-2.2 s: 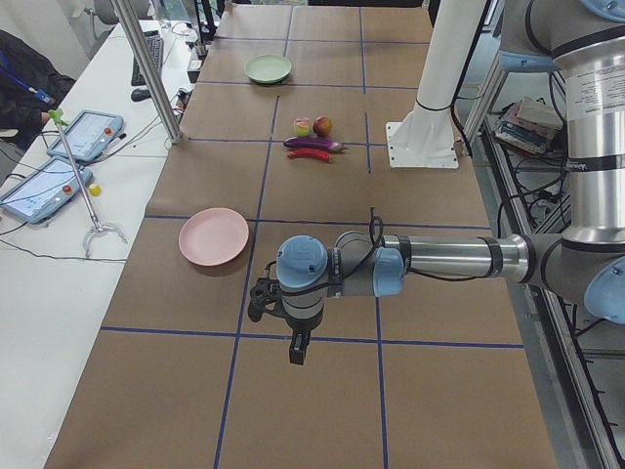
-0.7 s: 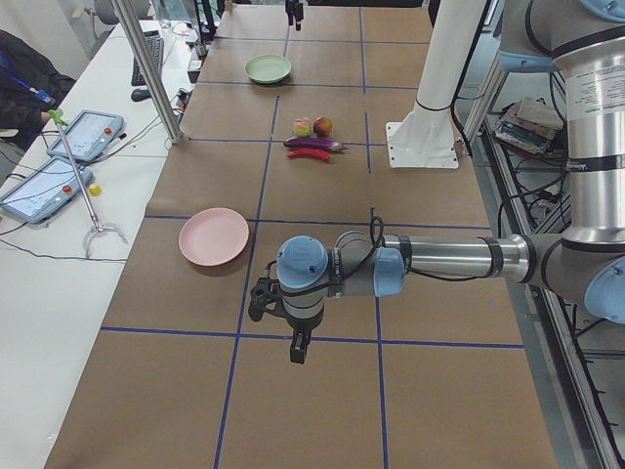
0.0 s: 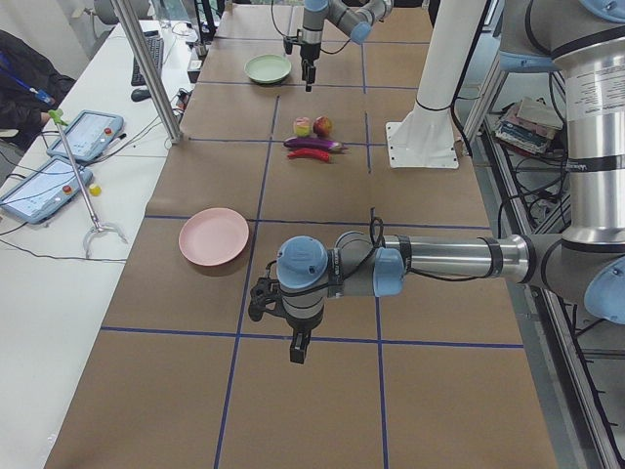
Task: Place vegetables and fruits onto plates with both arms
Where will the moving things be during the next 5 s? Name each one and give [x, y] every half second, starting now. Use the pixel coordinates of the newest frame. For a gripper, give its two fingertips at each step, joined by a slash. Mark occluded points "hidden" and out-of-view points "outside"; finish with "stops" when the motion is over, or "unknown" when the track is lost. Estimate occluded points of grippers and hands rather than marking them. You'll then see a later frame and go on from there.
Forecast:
red apple: [322, 126] [322, 126] [322, 126] [322, 125] [310, 108] [298, 90] [285, 73] [271, 58] [269, 55] [275, 59] [277, 60]
robot's right gripper: [308, 94]/[304, 83] [317, 118]/[313, 105] [321, 127]/[316, 114] [322, 133]/[318, 119] [322, 134]/[319, 122] [315, 114]/[312, 103] [283, 77]/[279, 67] [268, 58]/[263, 49] [271, 62]/[266, 54] stops

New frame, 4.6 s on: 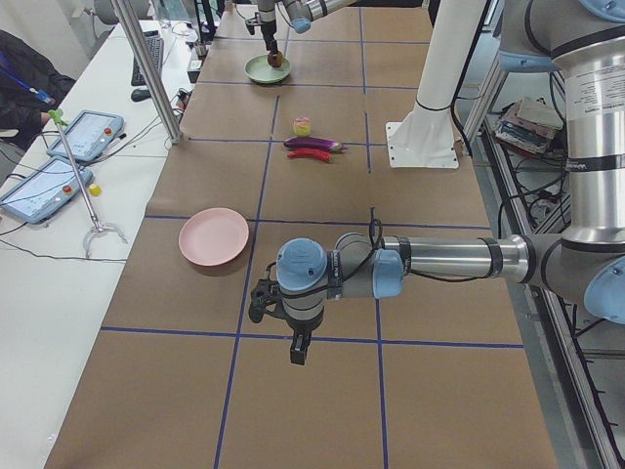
yellow-pink peach: [302, 127] [302, 127] [302, 127] [302, 127] [302, 127] [301, 127] [299, 127] [293, 122] [272, 101] [267, 75] [266, 65]
robot's right gripper: [275, 63]/[270, 54] [271, 62]/[266, 53] [272, 78]/[266, 69] [289, 110]/[287, 99] [303, 128]/[303, 115] [308, 133]/[307, 119] [306, 134]/[305, 123] [301, 131]/[301, 121] [277, 105]/[277, 95] [270, 73]/[267, 64] [274, 69]/[271, 60]

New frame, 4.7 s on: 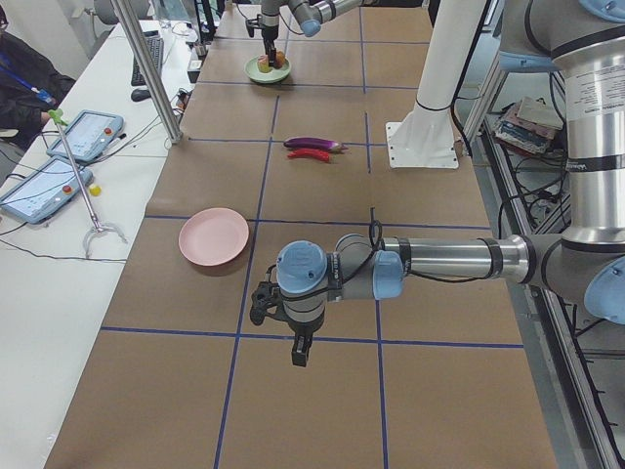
robot's left gripper: [303, 358]/[311, 321] [303, 358]/[311, 321] [303, 357]/[311, 320] [296, 345]/[306, 310] [275, 324]/[291, 292] [263, 286]/[277, 256] [273, 227]/[284, 203] [299, 173]/[303, 153] [309, 151]/[308, 135] [313, 146]/[312, 132] [314, 145]/[314, 136]
robot's right gripper: [272, 69]/[269, 60] [275, 69]/[271, 60] [269, 58]/[266, 49] [274, 28]/[271, 20] [301, 9]/[299, 1] [316, 7]/outside stops

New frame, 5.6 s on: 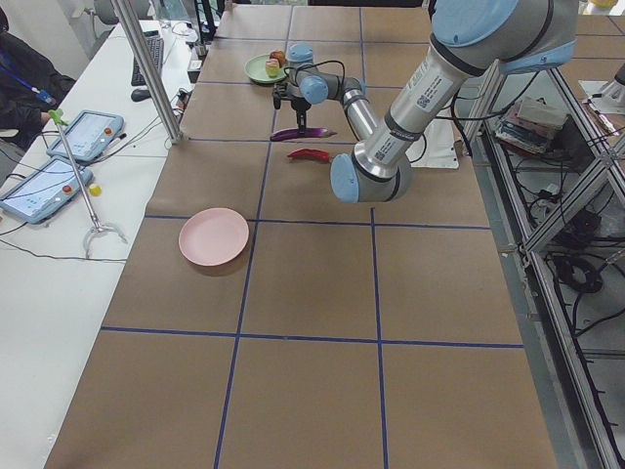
purple eggplant: [302, 134] [262, 169] [223, 203] [220, 216] [219, 225] stops
red chili pepper: [310, 154] [310, 154] [310, 154] [310, 154] [310, 154] [310, 154] [310, 154] [310, 154] [297, 163] [258, 190] [219, 218]
robot's left gripper: [301, 137]/[301, 133] [260, 158]/[261, 153] [222, 205]/[224, 199] [216, 224]/[220, 213] [221, 204]/[225, 184] [269, 171]/[270, 153] [307, 160]/[308, 144] [320, 161]/[322, 147] [316, 154]/[317, 150] [278, 167]/[278, 162] [231, 214]/[232, 209]

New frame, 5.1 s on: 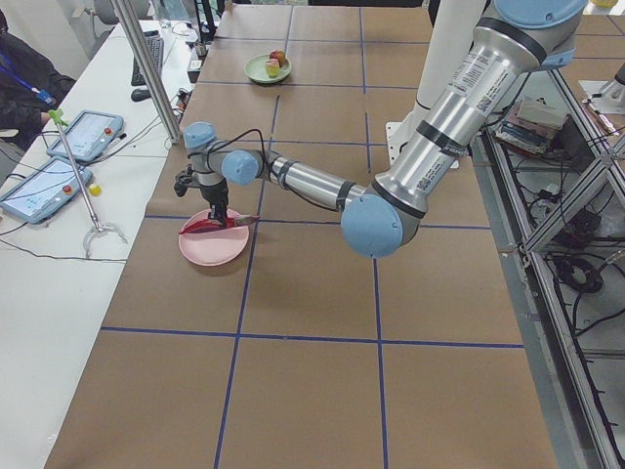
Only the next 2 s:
red chili pepper: [208, 226] [209, 243] stops
robot's left gripper: [223, 227]/[225, 222] [218, 238]/[224, 221] [220, 248]/[231, 224] [219, 303]/[234, 273] [266, 339]/[276, 304]

